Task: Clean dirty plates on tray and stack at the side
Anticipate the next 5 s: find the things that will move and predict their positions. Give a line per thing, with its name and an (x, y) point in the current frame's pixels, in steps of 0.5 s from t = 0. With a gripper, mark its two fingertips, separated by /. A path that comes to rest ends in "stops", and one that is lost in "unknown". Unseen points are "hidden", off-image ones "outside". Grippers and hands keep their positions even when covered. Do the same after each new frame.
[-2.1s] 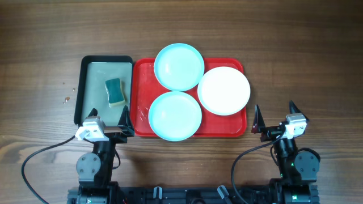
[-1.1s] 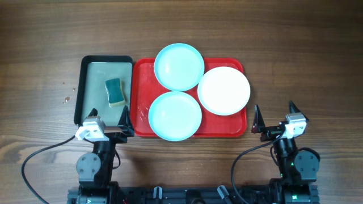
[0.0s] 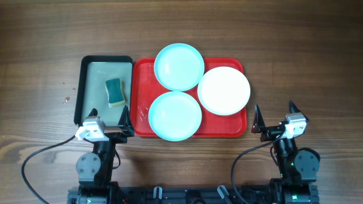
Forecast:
pale green plate: (179, 67) (179, 67) (179, 67) (179, 67) (179, 67) (179, 67) (179, 67) (179, 67) (179, 67) (178, 72) (177, 75)
light blue plate: (175, 116) (175, 116) (175, 116) (175, 116) (175, 116) (175, 116) (175, 116) (175, 116) (175, 116) (175, 121) (176, 125)
robot's left gripper: (97, 109)/(125, 107) (97, 109)/(125, 107) (97, 109)/(125, 107) (97, 109)/(125, 107) (97, 109)/(125, 107) (97, 109)/(126, 107) (81, 102)/(113, 91) (94, 88)/(105, 83) (96, 90)/(109, 84) (95, 88)/(108, 82) (100, 95)/(115, 89)
robot's right gripper: (257, 105)/(288, 101) (257, 105)/(288, 101) (257, 105)/(288, 101) (257, 105)/(288, 101) (257, 105)/(288, 101) (257, 105)/(288, 101) (262, 82)/(292, 79) (230, 54)/(244, 55) (207, 61)/(216, 59) (202, 66)/(205, 66) (200, 67)/(200, 67)

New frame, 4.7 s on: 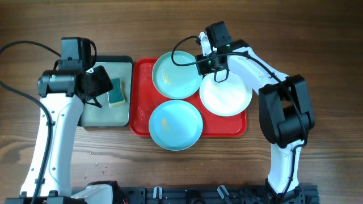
green and yellow sponge: (115, 92) (115, 92) (115, 92) (115, 91) (109, 80) (109, 74) (112, 76) (112, 76) (110, 75) (108, 75) (120, 74)
robot's left gripper: (92, 88)/(106, 82) (107, 88)/(120, 84) (110, 92)/(122, 89) (115, 93)/(115, 93) (104, 77)/(105, 77) (111, 78)/(111, 78) (112, 79)/(112, 79) (112, 79)/(112, 79) (103, 80)/(103, 80) (103, 74)/(103, 74) (126, 59)/(126, 59)
robot's right gripper: (200, 67)/(200, 67) (200, 67)/(200, 67) (200, 67)/(200, 67) (200, 67)/(200, 67) (200, 67)/(200, 67) (200, 67)/(200, 67) (199, 66)/(200, 66) (199, 66)/(200, 66) (199, 66)/(200, 66) (200, 67)/(200, 67) (194, 71)/(194, 71)

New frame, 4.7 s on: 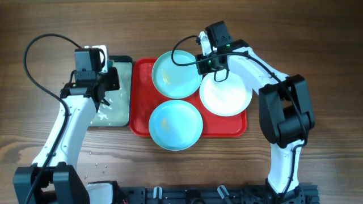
pale green plate: (177, 75) (174, 77) (171, 80) stops
green and yellow sponge: (108, 74) (128, 74) (147, 74) (155, 75) (157, 79) (158, 78) (156, 75) (159, 76) (158, 78) (162, 83) (168, 83)
robot's left gripper: (107, 75)/(107, 75) (146, 68)/(146, 68) (157, 74)/(158, 74) (155, 75)/(155, 75) (155, 81)/(155, 81) (170, 85)/(170, 85) (153, 71)/(153, 71) (166, 78)/(166, 78) (159, 76)/(159, 76) (164, 86)/(164, 86) (172, 85)/(172, 85)
robot's right gripper: (199, 67)/(200, 67) (191, 75)/(191, 75) (189, 75)/(196, 75) (192, 75)/(192, 75) stops

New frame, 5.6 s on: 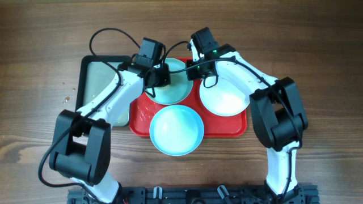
pale green plate: (169, 81) (169, 81) (168, 81) (168, 81) (168, 81) (168, 81) (168, 81) (167, 81) (168, 81) (166, 75) (139, 59)
green and yellow sponge: (163, 76) (170, 81) (158, 78) (135, 82) (112, 92) (110, 96) stops
robot's left gripper: (163, 77)/(163, 77) (168, 81)/(168, 81) (175, 78)/(175, 78) (121, 84)/(121, 84) (107, 92)/(107, 92) (108, 96)/(110, 96) (103, 96)/(115, 95) (76, 81)/(97, 69) (75, 85)/(100, 70) stops
robot's right gripper: (191, 73)/(191, 73) (191, 73)/(191, 73) (191, 73)/(191, 73) (191, 73)/(191, 73) (191, 73)/(191, 73) (191, 73)/(191, 73) (189, 72)/(191, 72) (188, 71)/(191, 70) (188, 74)/(193, 74) (187, 63)/(187, 63) (160, 49)/(160, 49)

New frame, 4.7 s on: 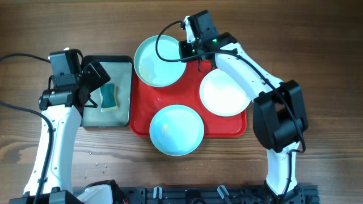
pale green plate: (160, 61) (121, 57) (109, 59) (109, 58) (109, 57) (122, 54) (191, 45) (260, 37) (271, 48) (268, 65) (268, 68)
robot's right gripper: (182, 51)/(183, 51) (143, 43)/(143, 43) (122, 39)/(122, 38) (116, 36)/(116, 36) (116, 36)/(116, 36) (119, 37)/(119, 37) (165, 37)/(165, 37) (286, 38)/(287, 38) (300, 69)/(300, 69) (286, 78)/(294, 81) (255, 66)/(265, 66)

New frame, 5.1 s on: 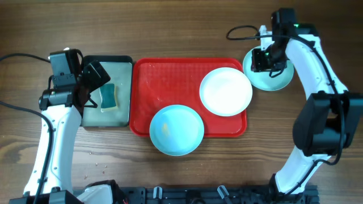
white plate: (226, 92) (226, 92) (215, 83) (196, 79) (176, 82) stops
robot's left gripper: (75, 85)/(100, 70) (75, 85)/(100, 70) (75, 85)/(100, 70) (75, 85)/(100, 70) (75, 85)/(100, 70) (75, 85)/(100, 70) (92, 96)/(115, 83) (100, 100)/(113, 96) (100, 96)/(116, 93) (106, 98)/(113, 97) (104, 95)/(114, 94)
robot's right gripper: (253, 69)/(262, 69) (248, 82)/(254, 81) (247, 80)/(248, 80) (212, 69)/(212, 69) (198, 73)/(199, 72) (199, 75)/(208, 73) stops

